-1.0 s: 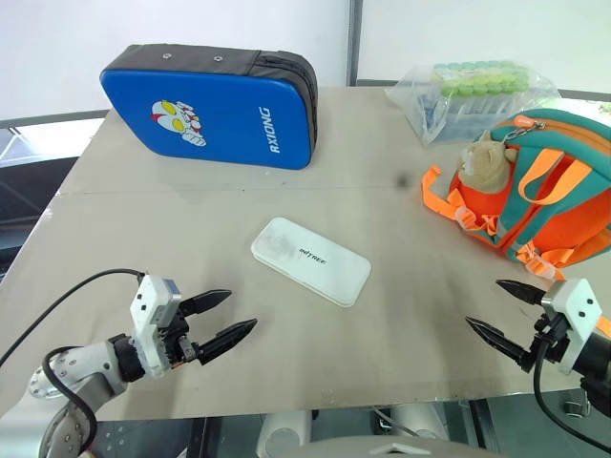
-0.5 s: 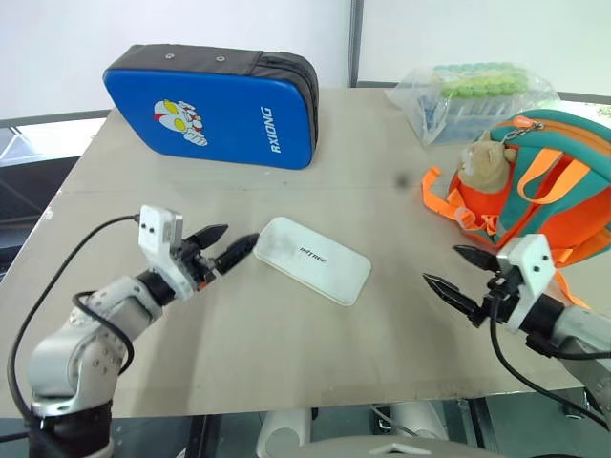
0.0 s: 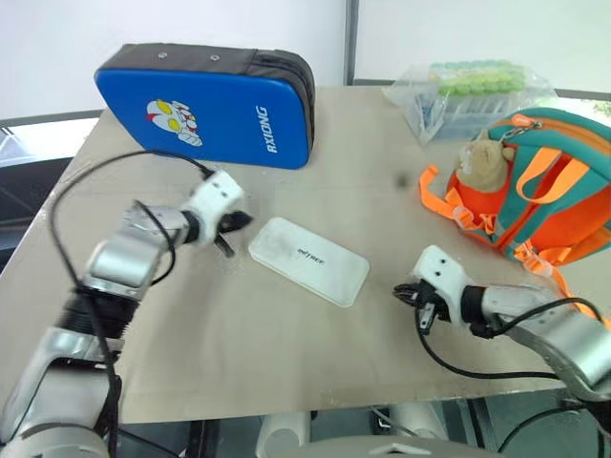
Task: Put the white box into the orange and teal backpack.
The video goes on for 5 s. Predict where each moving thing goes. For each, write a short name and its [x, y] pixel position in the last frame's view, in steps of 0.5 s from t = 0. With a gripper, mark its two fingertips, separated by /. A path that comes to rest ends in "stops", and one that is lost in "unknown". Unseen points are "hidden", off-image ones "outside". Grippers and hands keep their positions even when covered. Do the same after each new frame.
white flat box: [311, 261] [312, 275] [326, 275] [322, 274] [310, 265] [325, 242] [341, 199] [299, 158] [244, 187] [300, 198] hidden
orange and teal backpack: [542, 188] [542, 188] [542, 188] [542, 188] [542, 188] [542, 188] [537, 187] [513, 181] [421, 194] [437, 208] [432, 202]
beige plush zipper charm: [483, 165] [483, 165] [483, 165] [483, 165] [483, 165] [483, 165] [476, 162] [438, 147] [363, 196] [383, 226] [375, 216]
left gripper: [250, 218]/[254, 219] [248, 274]/[251, 278] [250, 282]/[253, 283] [270, 277]/[265, 281] [300, 265]/[293, 271] [315, 247]/[307, 254] [331, 208]/[322, 217] [296, 172]/[289, 182] [243, 204]/[239, 214] [285, 220]/[278, 214] [295, 218]/[287, 216]
right gripper: [394, 288]/[392, 294] [376, 267]/[374, 272] [401, 255]/[400, 260] [387, 262]/[386, 268] [386, 249]/[380, 258] [464, 222]/[446, 244] [480, 185]/[482, 194] [437, 161]/[426, 154] [408, 219]/[399, 218] [427, 239]/[420, 241] [420, 229]/[413, 229]

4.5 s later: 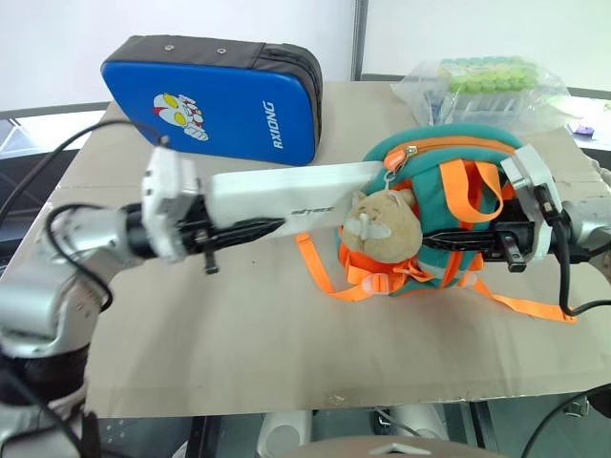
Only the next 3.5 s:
orange and teal backpack: [437, 208] [432, 202] [428, 195] [427, 192] [428, 190] [403, 168] [394, 168] [394, 174]
beige plush zipper charm: [383, 226] [375, 216] [367, 205] [359, 200] [346, 193] [284, 222] [286, 194] [294, 227]
left gripper: [285, 220]/[278, 214] [295, 218]/[287, 216] [305, 216]/[296, 219] [334, 209]/[323, 215] [347, 187]/[338, 196] [286, 220]/[279, 228] [283, 195]/[283, 206] [248, 239]/[278, 261]
right gripper: [427, 239]/[420, 241] [420, 229]/[413, 229] [413, 219]/[405, 217] [417, 208]/[410, 205] [429, 193]/[422, 187] [450, 148]/[448, 142] [437, 181]/[429, 185] [502, 228]/[478, 272]

